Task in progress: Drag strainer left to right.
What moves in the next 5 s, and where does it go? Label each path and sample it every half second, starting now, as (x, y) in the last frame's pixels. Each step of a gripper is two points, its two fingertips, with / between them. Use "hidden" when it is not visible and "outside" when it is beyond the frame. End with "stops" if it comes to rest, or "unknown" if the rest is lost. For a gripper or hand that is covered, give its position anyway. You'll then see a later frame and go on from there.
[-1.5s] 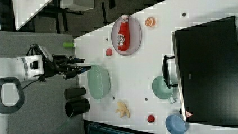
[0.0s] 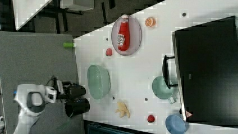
green oval strainer: (99, 82) (99, 82) (100, 82) (103, 81) (106, 81) (118, 79) (129, 77) (136, 76) (139, 76) (142, 76) (142, 76)
black robot gripper: (79, 86)/(80, 97) (92, 80)/(93, 92) (100, 77)/(102, 90) (104, 75)/(106, 89) (109, 74)/(111, 89) (122, 71)/(124, 88) (136, 69)/(137, 87) (139, 69)/(141, 87) (136, 71)/(139, 88) (132, 73)/(135, 89) (90, 77)/(93, 96)

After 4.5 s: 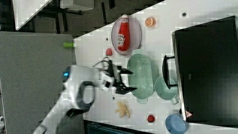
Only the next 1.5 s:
black robot gripper: (133, 73)/(137, 88) (92, 77)/(95, 96) (70, 79)/(75, 99) (78, 79)/(87, 95)

